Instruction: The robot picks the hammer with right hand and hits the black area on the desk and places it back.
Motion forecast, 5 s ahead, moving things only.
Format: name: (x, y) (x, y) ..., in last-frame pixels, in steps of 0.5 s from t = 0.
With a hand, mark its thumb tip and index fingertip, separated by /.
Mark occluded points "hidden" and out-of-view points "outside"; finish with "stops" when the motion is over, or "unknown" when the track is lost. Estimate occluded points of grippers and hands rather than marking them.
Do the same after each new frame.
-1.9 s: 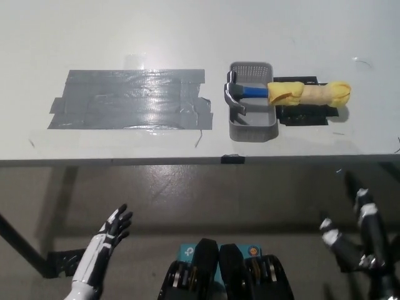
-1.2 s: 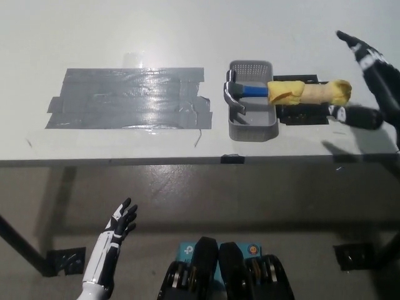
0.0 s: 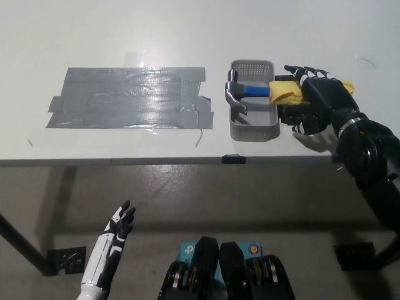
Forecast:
claw hammer with yellow-wrapped blue handle: (290, 94) (290, 94) (290, 94) (291, 93) (298, 90) (308, 88) (317, 94) (345, 50) (356, 17) (360, 58) (364, 84)
left robot hand: (131, 226)/(129, 202) (131, 224)/(129, 202) (135, 225)/(129, 202) (137, 225)/(129, 201) (134, 222)/(129, 199) (131, 220)/(128, 197) (130, 217)/(128, 195) (127, 213)/(126, 191) (127, 209)/(124, 186) (125, 209)/(121, 185) (123, 208)/(119, 184)
right robot hand: (293, 129)/(285, 67) (291, 124)/(284, 65) (285, 121)/(281, 62) (282, 116)/(285, 70) (290, 111)/(290, 64) (300, 107)/(300, 61) (311, 110)/(314, 77) (340, 64)/(335, 34) (358, 28)/(355, 5) (359, 68)/(352, 44) (361, 92)/(351, 69)

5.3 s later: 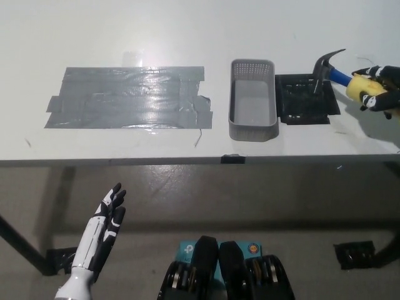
claw hammer with yellow-wrapped blue handle: (366, 89) (369, 1) (359, 45) (341, 109) (342, 84) (344, 78) (337, 96) (331, 112) stops
left robot hand: (123, 208)/(119, 184) (122, 208)/(119, 184) (120, 206)/(119, 183) (122, 207)/(119, 183) (119, 206)/(119, 183) (121, 207)/(119, 183) (121, 206)/(119, 182) (121, 205)/(119, 181) (121, 204)/(119, 180) (122, 200)/(121, 177) (123, 199)/(123, 176)
right robot hand: (362, 95)/(353, 73) (377, 6)/(371, 0) (361, 54)/(349, 27) (337, 111)/(330, 91) (339, 88)/(324, 66) (340, 81)/(326, 59) (336, 94)/(327, 65) (337, 93)/(339, 56) (351, 52)/(382, 0) (323, 110)/(359, 29) (292, 217)/(322, 138)

